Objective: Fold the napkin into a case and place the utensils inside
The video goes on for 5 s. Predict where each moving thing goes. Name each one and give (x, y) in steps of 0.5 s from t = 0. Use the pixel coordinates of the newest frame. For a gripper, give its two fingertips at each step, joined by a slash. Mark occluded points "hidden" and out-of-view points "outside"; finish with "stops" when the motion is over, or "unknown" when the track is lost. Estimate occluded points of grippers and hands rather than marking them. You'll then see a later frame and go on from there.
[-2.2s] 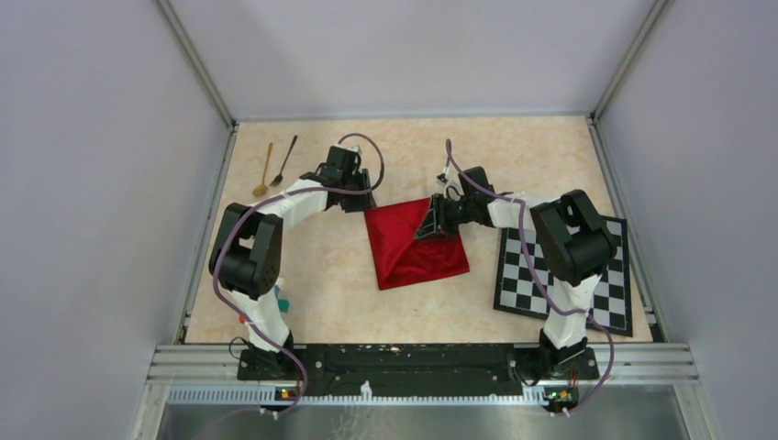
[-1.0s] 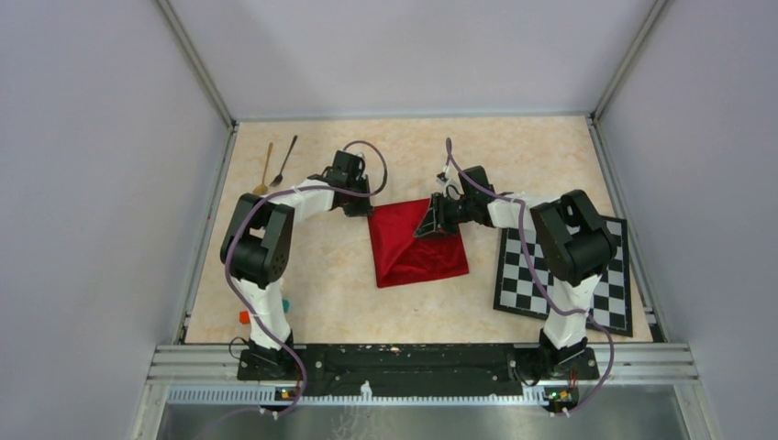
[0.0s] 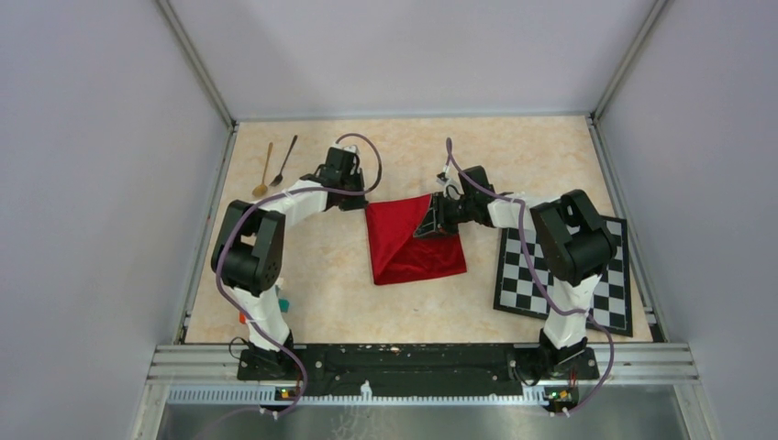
robot's left gripper: (366, 205)/(366, 205) (365, 207)/(365, 207) (365, 208)/(365, 208) (365, 211)/(365, 211) (366, 210)/(366, 210) (367, 210)/(367, 210) (367, 210)/(367, 210) (367, 210)/(367, 210) (366, 211)/(368, 210) (359, 208)/(369, 206) (383, 266)/(383, 266)
robot's right gripper: (414, 236)/(418, 237) (427, 211)/(432, 214) (424, 196)/(426, 198) (425, 199)/(428, 201) (400, 226)/(404, 228) (387, 239)/(390, 241) (381, 267)/(385, 268) (373, 272)/(376, 273) (375, 258)/(383, 258) (397, 238)/(404, 241) (385, 238)/(397, 247)

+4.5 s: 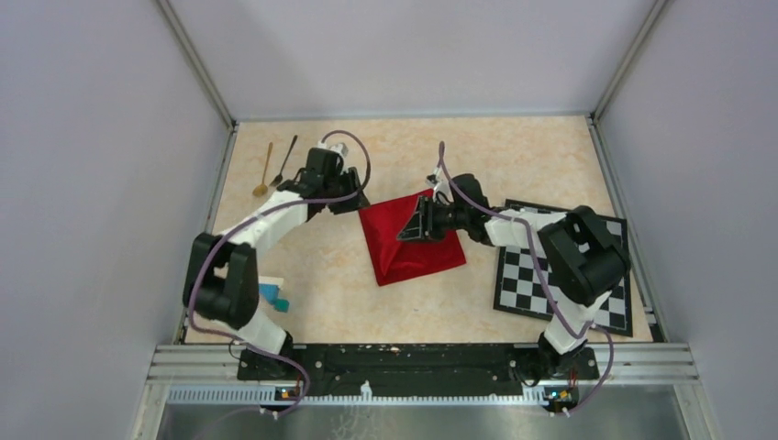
robot's left gripper: (358, 207)/(370, 205) (383, 266)/(383, 266) (390, 276)/(390, 276) (385, 280)/(385, 280) (385, 280)/(385, 280) (385, 280)/(385, 280) (384, 281)/(386, 280) (360, 231)/(380, 227) (338, 230)/(360, 225) (320, 235)/(343, 225) (320, 242)/(342, 230)
robot's right gripper: (398, 238)/(404, 240) (385, 238)/(397, 247) (379, 243)/(389, 252) (384, 241)/(393, 250) (393, 223)/(402, 232) (404, 200)/(412, 209) (413, 179)/(423, 188) (416, 241)/(426, 240) (446, 247)/(455, 246) (387, 275)/(406, 259) (401, 280)/(409, 273)

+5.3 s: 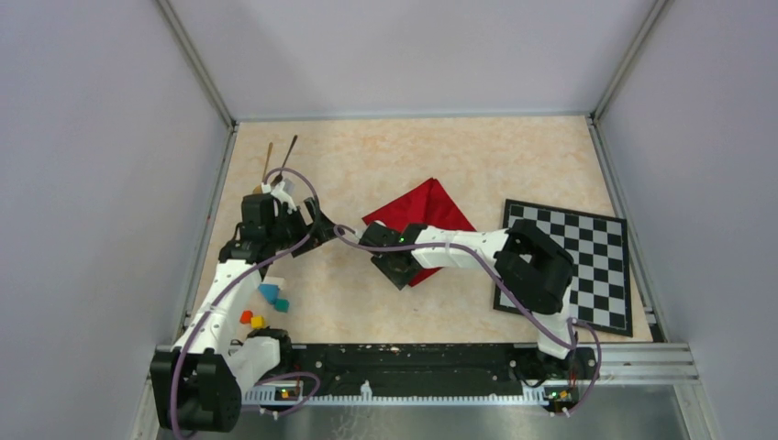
red napkin: (422, 231) (424, 229) (423, 227) (423, 227) (422, 226) (421, 227) (419, 229) (418, 230) (418, 230) (417, 230) (406, 239)
robot's left gripper: (321, 241)/(342, 230) (329, 246)/(349, 233) (362, 255)/(373, 232) (375, 245)/(379, 228) (378, 233)/(380, 226) (377, 229)/(377, 229) (376, 230)/(376, 230) (376, 231)/(376, 231) (376, 231)/(376, 231) (376, 231)/(376, 231) (364, 223)/(364, 223)
robot's right gripper: (402, 282)/(410, 274) (408, 272)/(408, 272) (407, 264)/(407, 264) (408, 264)/(408, 264) (409, 262)/(409, 262) (407, 265)/(407, 265) (405, 271)/(405, 271) (399, 276)/(407, 269) (401, 278)/(409, 269) (404, 270)/(404, 270) (384, 272)/(384, 272)

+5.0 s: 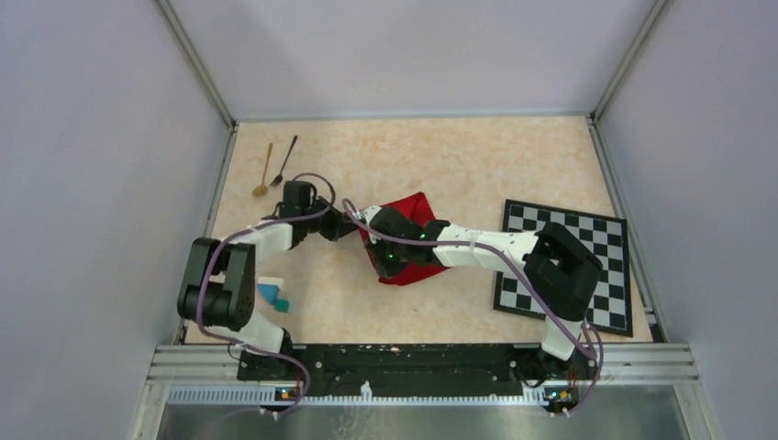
red napkin: (405, 239) (368, 254) (342, 265) (362, 263) stops
robot's left gripper: (359, 222)/(359, 222) (308, 193)/(308, 193) (378, 224)/(378, 224) (394, 198)/(415, 194) (390, 269)/(407, 271) (396, 295)/(405, 298) (394, 301)/(401, 303) (394, 296)/(404, 299) (393, 303)/(398, 304) (396, 305)/(396, 305) (401, 308)/(401, 308)
robot's right gripper: (378, 273)/(378, 273) (312, 261)/(312, 261) (378, 280)/(378, 280) (414, 284)/(423, 286) (415, 246)/(418, 247) (411, 273)/(414, 274) (407, 299)/(410, 300) (408, 301)/(410, 302) stops

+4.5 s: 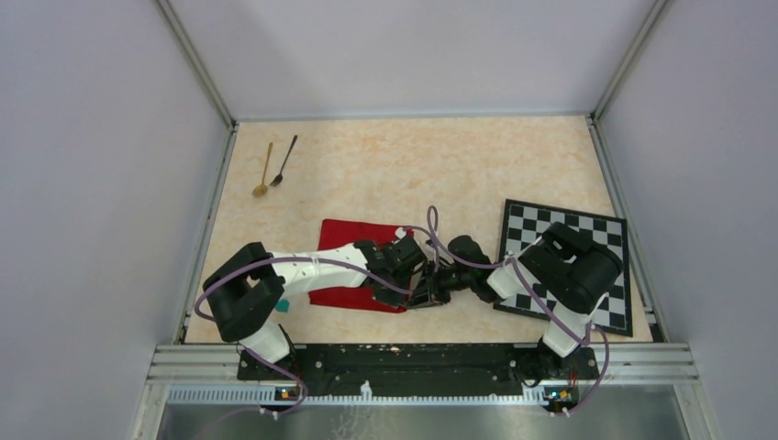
red napkin: (362, 265) (363, 266) (364, 268) (368, 267) (385, 258) (401, 249) (418, 241) (429, 233) (429, 234) (420, 237) (408, 240)
robot's left gripper: (396, 305)/(396, 305) (401, 308)/(401, 308) (405, 306)/(405, 306) (398, 302)/(416, 308) (358, 263)/(383, 266) (352, 250)/(378, 254) (358, 247)/(380, 247) (376, 239)/(382, 235) (386, 216)/(386, 216) (376, 225)/(376, 225) (362, 231)/(362, 231)
robot's right gripper: (406, 305)/(407, 306) (406, 305)/(406, 305) (405, 305)/(405, 305) (409, 303)/(414, 305) (401, 303)/(406, 304) (424, 278)/(424, 278) (469, 240)/(470, 240) (453, 219)/(466, 215) (409, 255)/(410, 255) (407, 274)/(407, 274) (394, 282)/(398, 281)

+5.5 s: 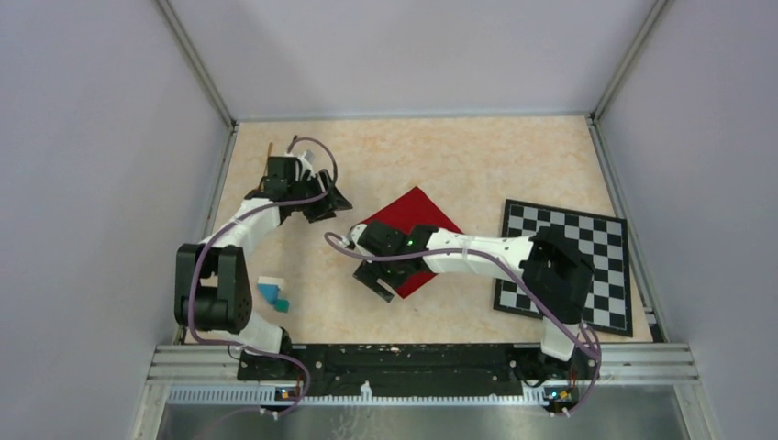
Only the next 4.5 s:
robot's left gripper: (335, 213)/(350, 205) (307, 224)/(323, 212) (308, 223)/(323, 212) (318, 240)/(333, 227) (358, 266)/(370, 241) (362, 252)/(368, 232) (358, 241)/(365, 224) (357, 234)/(359, 228) (347, 240)/(347, 240) (350, 234)/(350, 234)
robot's right gripper: (383, 293)/(398, 270) (395, 293)/(405, 278) (397, 291)/(403, 283) (401, 283)/(401, 283) (399, 277)/(399, 277) (400, 275)/(400, 275) (402, 273)/(402, 273) (401, 273)/(401, 273) (392, 287)/(392, 287) (402, 282)/(402, 282)

